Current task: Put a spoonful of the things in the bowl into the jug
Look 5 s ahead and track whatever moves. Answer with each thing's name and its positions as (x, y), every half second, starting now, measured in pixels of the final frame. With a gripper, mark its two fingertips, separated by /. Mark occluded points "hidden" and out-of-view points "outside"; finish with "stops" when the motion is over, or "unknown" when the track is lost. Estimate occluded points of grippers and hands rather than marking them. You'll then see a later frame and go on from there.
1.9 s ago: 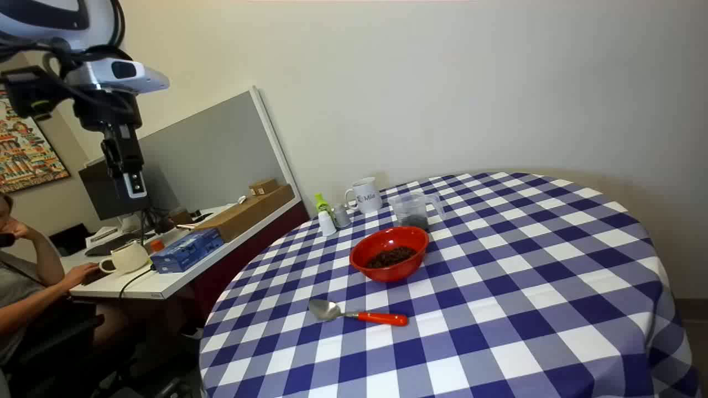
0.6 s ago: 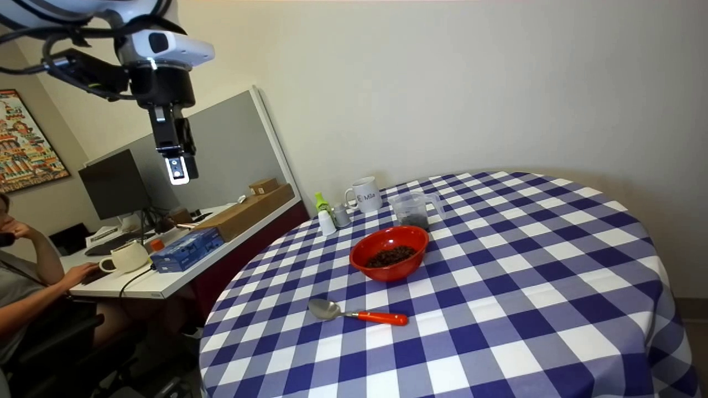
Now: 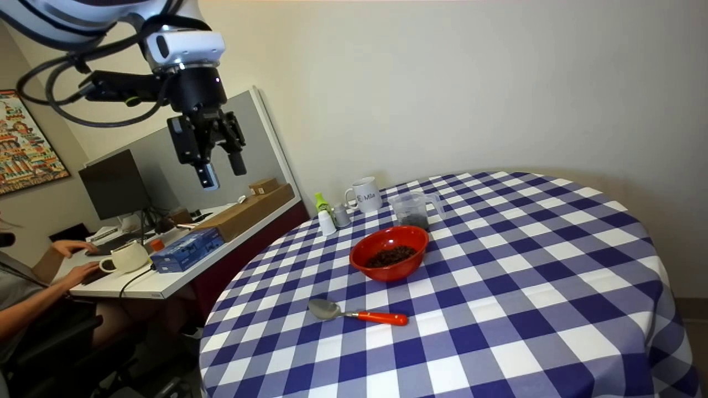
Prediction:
gripper: (217, 189)/(242, 175) (243, 203)/(284, 183) (243, 204)/(284, 184) (287, 203)/(323, 178) (369, 224)/(408, 194) (367, 279)/(406, 252) (372, 308)/(403, 282) (373, 322)/(401, 294) (371, 316)/(395, 290) (375, 321)/(401, 292) (380, 335)/(404, 306)

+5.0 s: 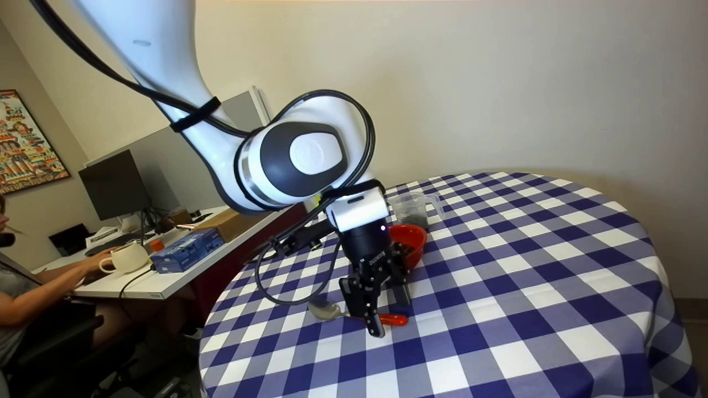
metal spoon with red handle: (356, 314) (358, 311) (356, 305) (343, 279) (338, 237) (377, 206) (406, 207) (422, 207) (422, 218) (417, 226) (413, 233)
gripper: (380, 335)/(404, 306) (390, 325)/(398, 314) (391, 320)/(396, 313) (377, 287)/(382, 281) (370, 239)/(374, 234) (409, 188)/(411, 183) (433, 183)/(434, 178) (441, 178)/(441, 174) (436, 191)/(436, 186) (425, 202)/(425, 198) (422, 213)/(422, 208)

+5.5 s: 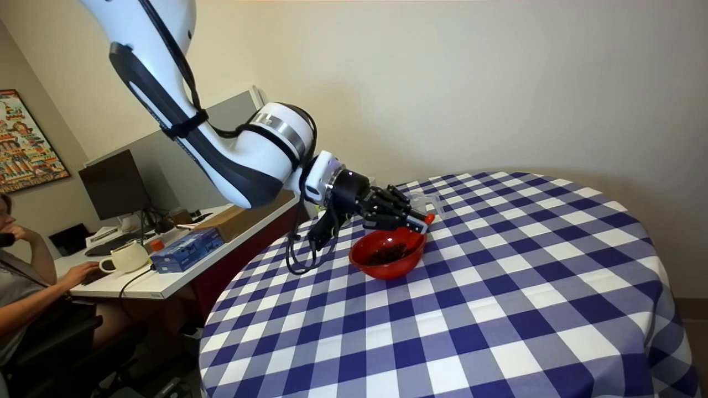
metal spoon with red handle: (408, 240) (406, 244) (403, 247) (401, 251) (402, 248) (404, 245) (405, 242) (406, 241) (408, 239) (408, 233) (409, 221)
spoonful of dark beans: (389, 255) (388, 255) (386, 255) (384, 255) (385, 252) (386, 249) (387, 246) (388, 245) (389, 244) (389, 238) (389, 226)
gripper: (425, 227)/(427, 222) (427, 236)/(430, 231) (422, 241)/(427, 235) (423, 245)/(428, 239) (424, 243)/(429, 237) (420, 241)/(426, 236) (427, 240)/(433, 235) (433, 242)/(441, 236) (433, 239)/(440, 234) (428, 232)/(435, 227) (431, 218)/(438, 213)

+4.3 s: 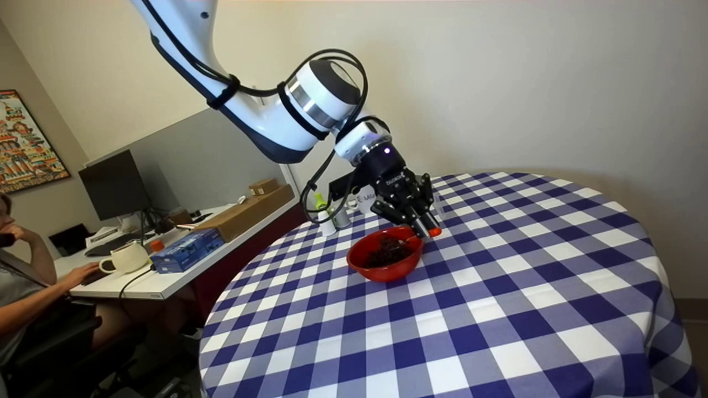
metal spoon with red handle: (408, 239) (409, 227) (409, 215) (409, 203) (411, 195) (415, 187) (420, 185) (418, 188) (420, 184) (423, 182) (426, 181)
spoonful of dark beans: (389, 243) (389, 231) (389, 219) (390, 207) (393, 200) (399, 192) (403, 190) (402, 194) (403, 191) (405, 189) (409, 189)
gripper: (429, 238)/(437, 232) (430, 224)/(436, 219) (432, 213)/(439, 208) (429, 200)/(436, 196) (429, 196)/(436, 192) (433, 182)/(439, 178) (439, 182)/(446, 178) (433, 183)/(439, 179) (438, 178)/(444, 174) stops

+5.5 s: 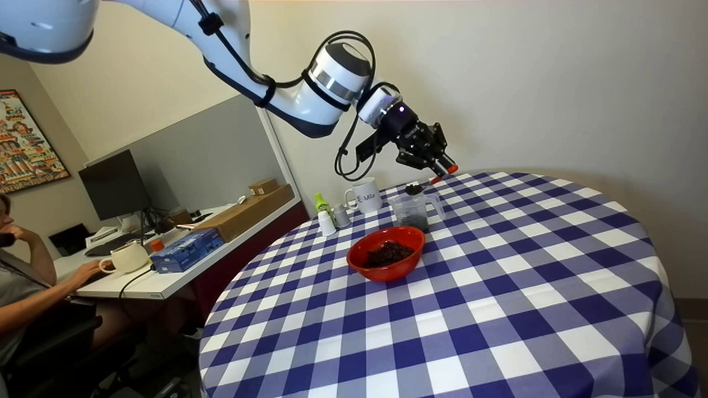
metal spoon with red handle: (430, 180) (423, 184) (423, 178) (425, 175) (430, 159) (430, 149) (423, 158) (409, 167) (383, 164) (357, 184) (345, 237)
spoonful of dark beans: (414, 189) (406, 193) (406, 188) (408, 195) (411, 210) (414, 219) stops
gripper: (448, 175)/(453, 169) (440, 178)/(445, 173) (439, 171)/(443, 165) (441, 165)/(445, 159) (444, 154)/(447, 147) (447, 128)/(449, 121) (437, 150)/(439, 143) (424, 170)/(427, 163) (411, 151)/(416, 145) (380, 178)/(388, 174) (363, 252)/(371, 246)

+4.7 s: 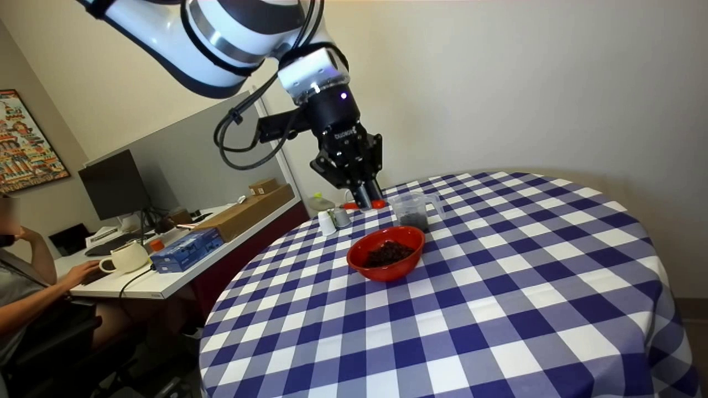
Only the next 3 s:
metal spoon with red handle: (346, 205) (344, 266) (354, 297) (363, 310) (366, 313) stops
gripper: (371, 210)/(379, 205) (365, 280)/(373, 274) (383, 314)/(391, 307) (396, 324)/(403, 317) (386, 324)/(404, 305) (354, 249)/(397, 224) (337, 169)/(371, 151)

